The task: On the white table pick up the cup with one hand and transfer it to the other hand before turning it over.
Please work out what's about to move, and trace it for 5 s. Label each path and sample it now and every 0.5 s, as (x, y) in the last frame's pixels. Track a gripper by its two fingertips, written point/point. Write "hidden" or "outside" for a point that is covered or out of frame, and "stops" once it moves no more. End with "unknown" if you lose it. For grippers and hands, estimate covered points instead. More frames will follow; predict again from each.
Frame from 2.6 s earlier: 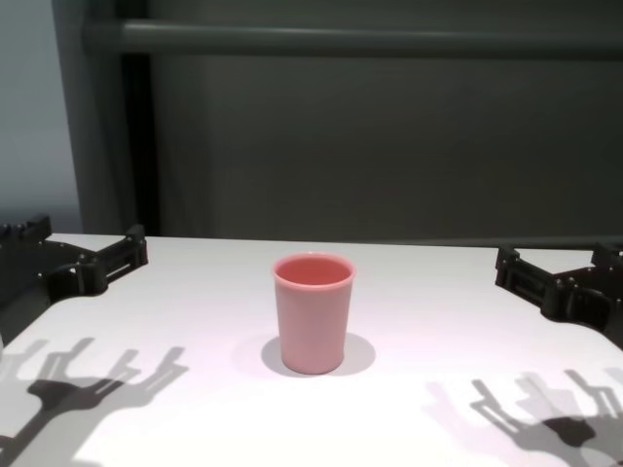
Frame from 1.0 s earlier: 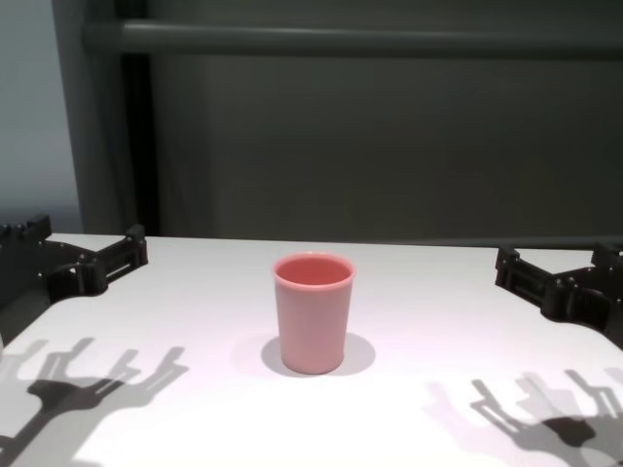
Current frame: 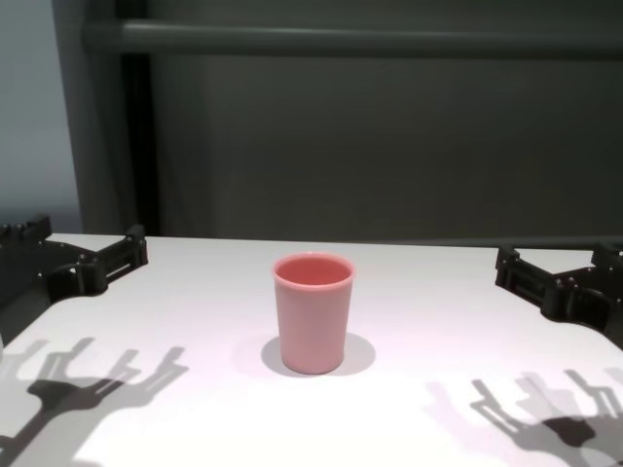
robot's left gripper: (52, 226)/(137, 235) (52, 226)/(137, 235) (45, 216)/(131, 229) (60, 169)/(143, 201) (134, 119)/(199, 182) (199, 97)/(237, 185) (243, 121)/(250, 219) (281, 175)/(260, 272) (304, 214)/(266, 304) (320, 241)/(276, 323) (330, 264)/(283, 341)

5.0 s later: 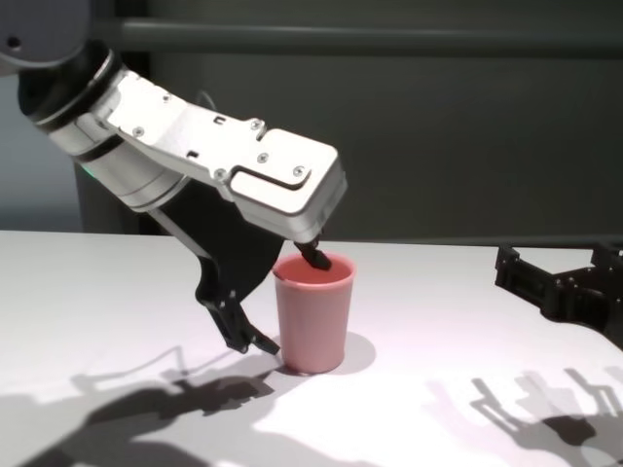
pink plastic cup: (313, 311) (313, 311) (314, 311) (318, 311) (328, 305) (332, 277) (342, 221) (343, 158) (346, 98) (372, 59) (405, 36)
robot's left gripper: (330, 264)/(283, 341) (336, 273)/(289, 348) (339, 285)/(297, 353) (338, 311)/(308, 359) (328, 333)/(316, 354) (336, 314)/(333, 322) (360, 252)/(360, 259) (366, 172)/(368, 178) (367, 105)/(371, 110) (390, 65)/(394, 68) (428, 36)/(432, 38)

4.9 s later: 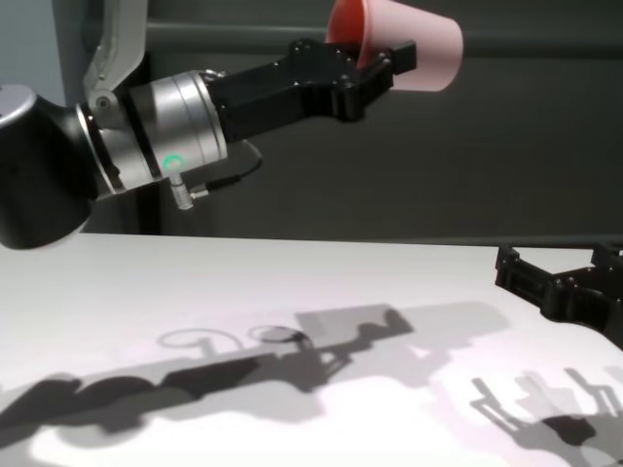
pink plastic cup: (393, 42) (452, 11) (466, 14) stops
robot's left gripper: (420, 43)/(424, 45) (466, 16)/(470, 18) (489, 11)/(493, 13) stops
robot's right gripper: (508, 248)/(599, 248) (508, 248)/(599, 248) (508, 248)/(599, 248) (508, 248)/(599, 248) (510, 246)/(601, 246) (540, 212)/outside (606, 149)/outside outside outside/(610, 133) outside/(580, 116) (601, 18)/(550, 109)

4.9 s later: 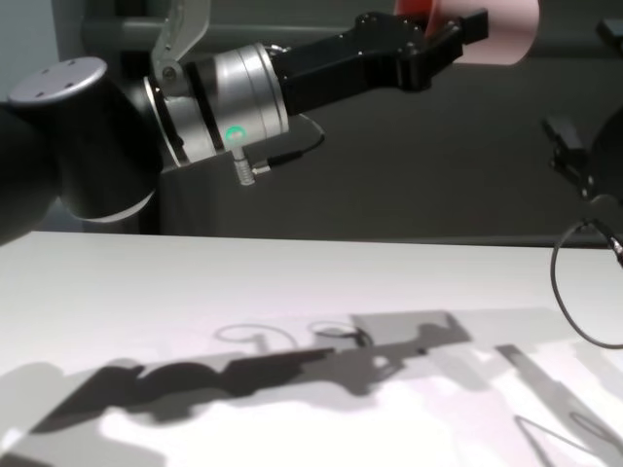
robot's right gripper: (607, 19)/(556, 111) (590, 1)/(540, 92) outside/(536, 74) outside/(522, 84) (557, 9)/(505, 90) outside/(495, 80) outside/(492, 62) outside/(487, 55) outside/(477, 53) outside/(472, 51) outside/(474, 49)

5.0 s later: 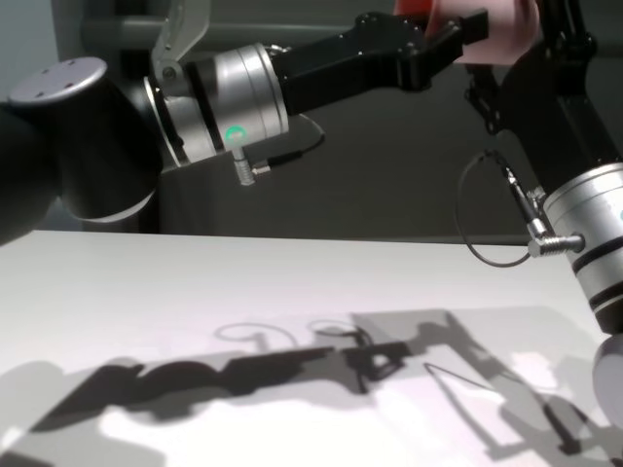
robot's left gripper: (488, 14)/(492, 16) (488, 14)/(492, 16) (487, 12)/(497, 16) (479, 9)/(505, 22) (434, 25)/(479, 46) (359, 57)/(417, 79) (267, 89)/(333, 104) (201, 121)/(272, 132) (161, 153)/(236, 159) (127, 170)/(205, 170) (116, 183)/(197, 182)

